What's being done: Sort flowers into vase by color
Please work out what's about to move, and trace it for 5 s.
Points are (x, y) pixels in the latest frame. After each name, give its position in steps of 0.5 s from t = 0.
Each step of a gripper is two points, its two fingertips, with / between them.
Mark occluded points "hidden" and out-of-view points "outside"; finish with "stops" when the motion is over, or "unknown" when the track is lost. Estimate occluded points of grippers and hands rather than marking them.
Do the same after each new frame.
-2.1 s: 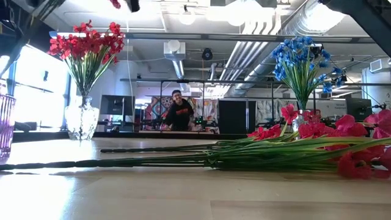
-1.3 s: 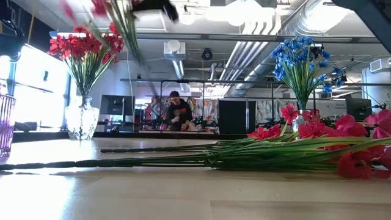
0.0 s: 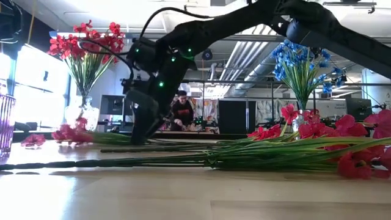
red artificial flower bunch: (101, 137) (92, 114) (65, 48) (49, 9) hidden hidden hidden hidden hidden (11, 12) (24, 22)
robot's right gripper: (135, 144)/(141, 145) (104, 123)/(105, 123) (38, 4)/(38, 5) outside outside outside outside outside outside (63, 24)/(89, 47) (170, 83)/(196, 89)

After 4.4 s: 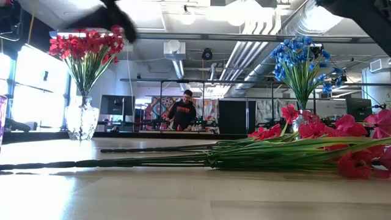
red artificial flower bunch: (6, 7) (23, 22) stops
red artificial flower bunch: (250, 138) (250, 138) (250, 138) (250, 138) (231, 139) (175, 99) (107, 75) (68, 102) (56, 138) stops
robot's right gripper: outside/(57, 25) (144, 74)/(169, 84) (200, 117)/(226, 118) (183, 155)/(204, 159) (202, 165)/(207, 166) (174, 113)/(174, 113) outside outside (146, 6)/(146, 6) (123, 69)/(123, 69) (109, 112)/(112, 114)

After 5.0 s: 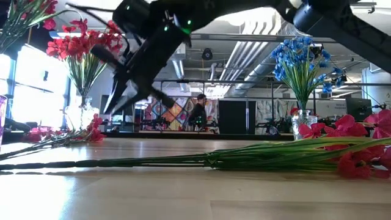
red artificial flower bunch: (56, 138) (56, 138) (56, 138) (79, 138) (107, 138) (113, 137) (113, 137) (113, 137) (113, 137) (116, 138) (128, 138)
robot's left gripper: outside outside outside outside outside outside (138, 34)/(151, 30) (144, 93)/(157, 94) (138, 115)/(153, 117) (122, 124)/(141, 125) (119, 145)/(139, 144)
robot's right gripper: (109, 112)/(112, 114) (73, 114)/(91, 127) (50, 124)/(64, 132) (49, 145)/(62, 151) (129, 126)/(136, 127) (172, 67)/(186, 73) (202, 21)/(214, 30) (213, 28)/(224, 34) (226, 41)/(234, 47) (230, 45)/(236, 50) (232, 47)/(239, 52)

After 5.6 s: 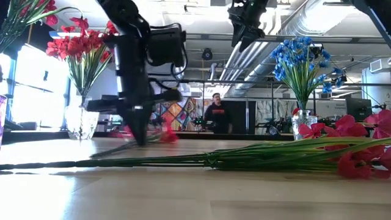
red artificial flower bunch: (144, 138) (189, 80) (209, 26) hidden hidden (10, 18) (11, 21) (12, 22) (12, 21) (14, 21) (16, 21)
robot's left gripper: (137, 145)/(138, 145) (188, 96)/(188, 96) (203, 9)/(203, 9) outside outside outside outside outside outside outside (6, 5)/outside
robot's right gripper: (233, 48)/(240, 52) (240, 42)/(246, 48) (253, 15)/(260, 23) (248, 11)/(256, 19) (232, 4)/(244, 13) (221, 7)/(235, 16) (225, 6)/(239, 15) (225, 8)/(239, 16) (225, 8)/(239, 16) (216, 16)/(233, 24) (208, 70)/(228, 73)

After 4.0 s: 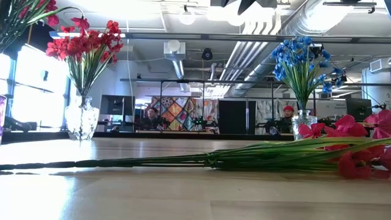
robot's left gripper: outside outside (6, 5)/outside outside outside outside outside outside outside outside outside
robot's right gripper: (225, 8)/(239, 16) (216, 16)/(233, 24) (208, 70)/(228, 73) (219, 69)/(238, 80) (323, 84)/(304, 90) (302, 114)/(288, 113) (293, 167)/(289, 165) outside outside outside outside

